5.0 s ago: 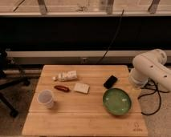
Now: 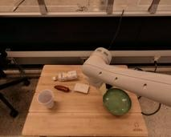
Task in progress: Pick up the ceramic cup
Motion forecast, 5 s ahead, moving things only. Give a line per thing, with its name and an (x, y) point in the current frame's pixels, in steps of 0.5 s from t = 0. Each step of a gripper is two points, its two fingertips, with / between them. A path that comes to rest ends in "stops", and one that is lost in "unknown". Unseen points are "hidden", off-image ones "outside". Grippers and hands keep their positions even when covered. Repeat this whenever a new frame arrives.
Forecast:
robot's right gripper: (102, 94)/(86, 81) (97, 93)/(79, 81) (91, 93)/(73, 82) (87, 92)/(69, 83) (84, 91)/(65, 83) (80, 91)/(61, 84) (78, 91)/(59, 85) (76, 91)/(57, 86) (75, 91)/(55, 87) (74, 91)/(54, 88) (73, 92)/(53, 88)

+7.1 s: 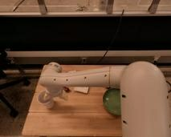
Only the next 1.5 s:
translucent white cup: (46, 99) (49, 100) (52, 99) (52, 98)
robot's right gripper: (66, 100)/(47, 101) (61, 102)/(53, 102) (58, 100)/(57, 100) (59, 99)/(58, 99)

